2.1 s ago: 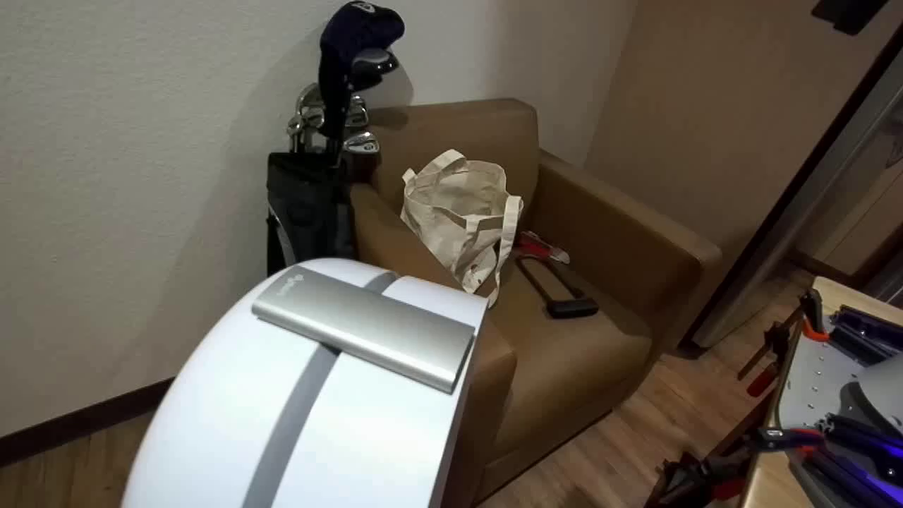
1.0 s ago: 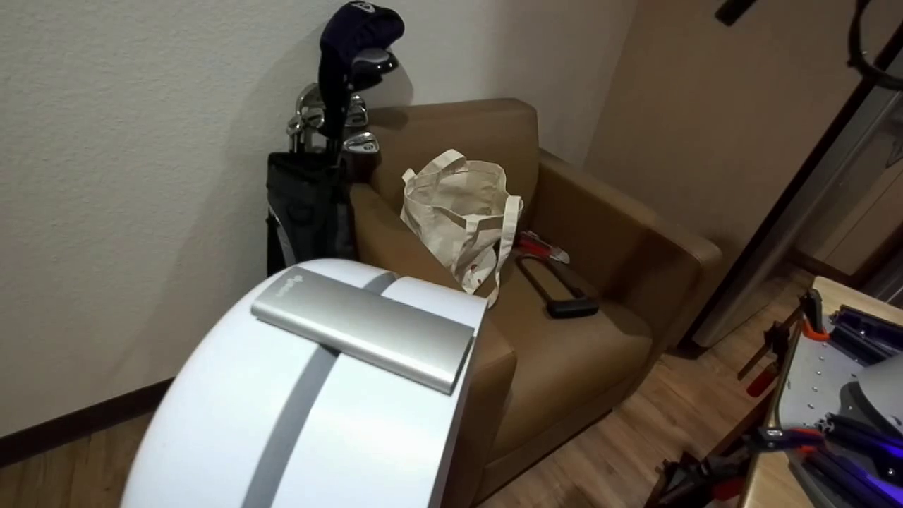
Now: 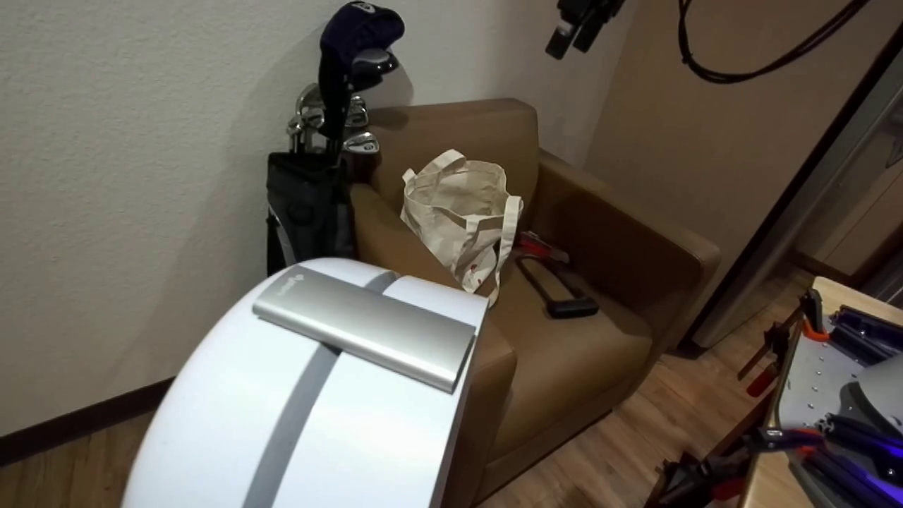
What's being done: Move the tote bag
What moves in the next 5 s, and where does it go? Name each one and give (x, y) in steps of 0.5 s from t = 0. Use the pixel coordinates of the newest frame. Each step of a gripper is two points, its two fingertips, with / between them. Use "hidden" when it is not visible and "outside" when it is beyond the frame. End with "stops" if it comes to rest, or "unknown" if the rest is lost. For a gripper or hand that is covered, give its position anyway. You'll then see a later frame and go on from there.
gripper: (580, 48)/(555, 54) (568, 58)/(536, 76) (565, 66)/(533, 85) (546, 128)/(521, 151) (532, 139)/(513, 165) (514, 167)/(510, 197) (495, 180)/(495, 212) (478, 202)/(479, 235) (453, 207)/(460, 241) (444, 199)/(451, 234) (448, 209)/(453, 239)

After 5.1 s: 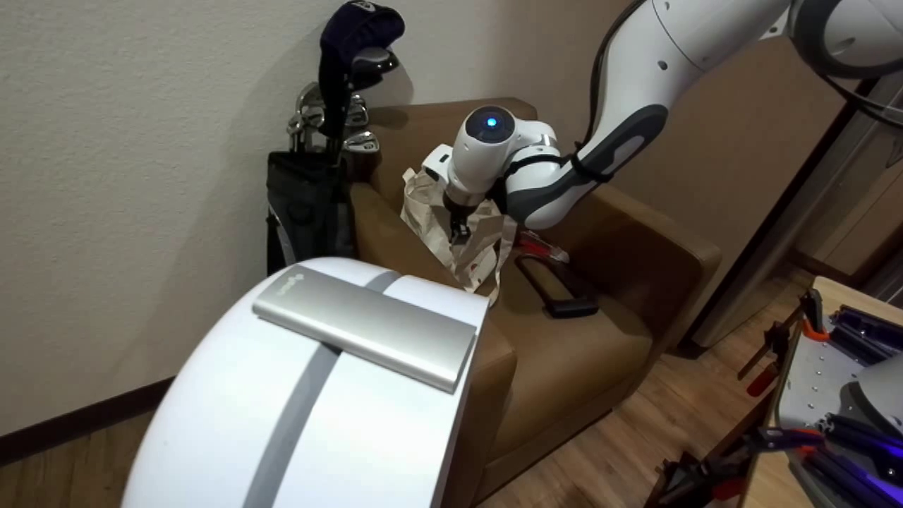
gripper: (449, 212)/(453, 240) (447, 227)/(449, 238) (458, 230)/(459, 232) (480, 212)/(482, 214) (489, 215)/(502, 219) (468, 214)/(488, 229) (451, 220)/(466, 242) (442, 211)/(455, 240) (441, 199)/(450, 230) (452, 205)/(462, 235) (452, 223)/(459, 246)

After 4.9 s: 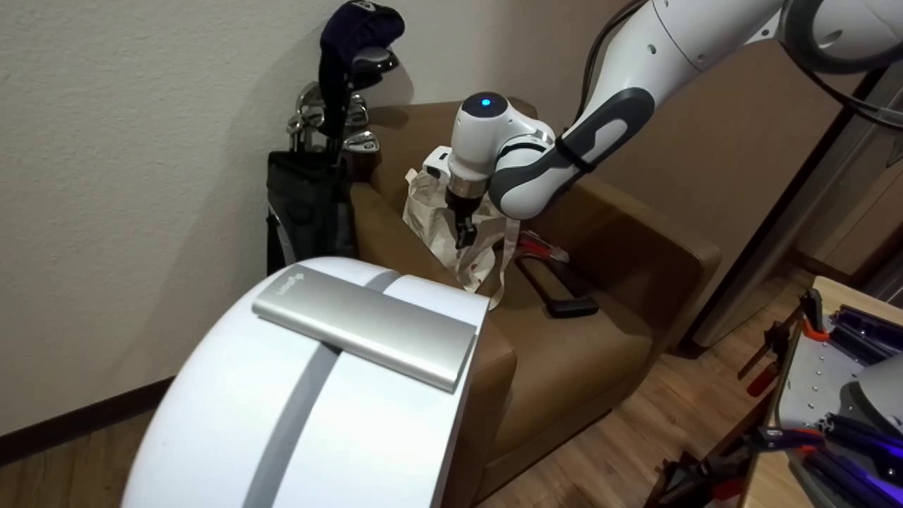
cream canvas tote bag: (460, 234) (460, 234) (461, 234) (463, 234) (469, 234) (476, 234) (487, 242) (502, 256) (516, 270) (527, 278) (535, 282)
gripper: (452, 221)/(460, 246) (453, 230)/(456, 240) (454, 236)/(455, 238) (462, 242)/(464, 243) (476, 236)/(478, 237) (495, 230)/(497, 230) (517, 242)/(519, 241) (541, 281)/(543, 280) (577, 274)/(579, 273) (585, 269)/(587, 268) (598, 277)/(599, 276)

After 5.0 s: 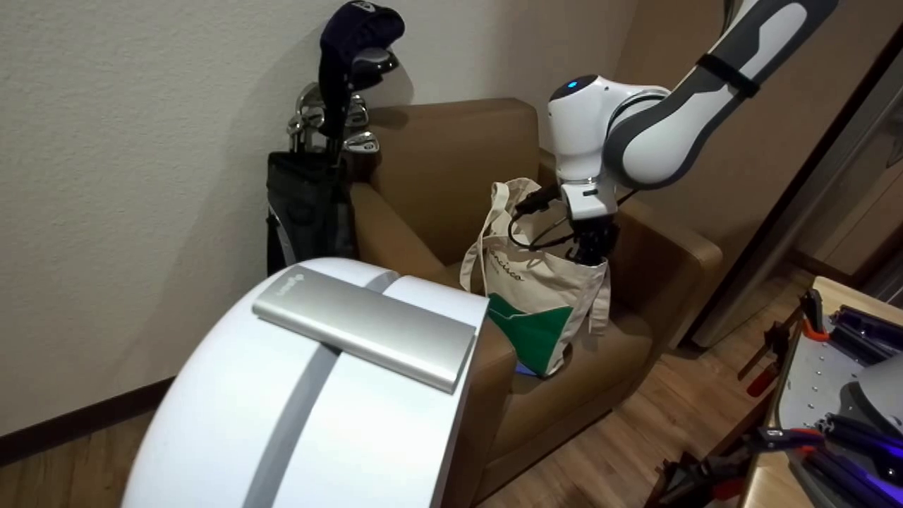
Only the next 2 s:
gripper: (598, 277)/(599, 276) (592, 278)/(602, 273) (547, 253)/(582, 248) (518, 201)/(566, 208) (525, 156)/(566, 173)

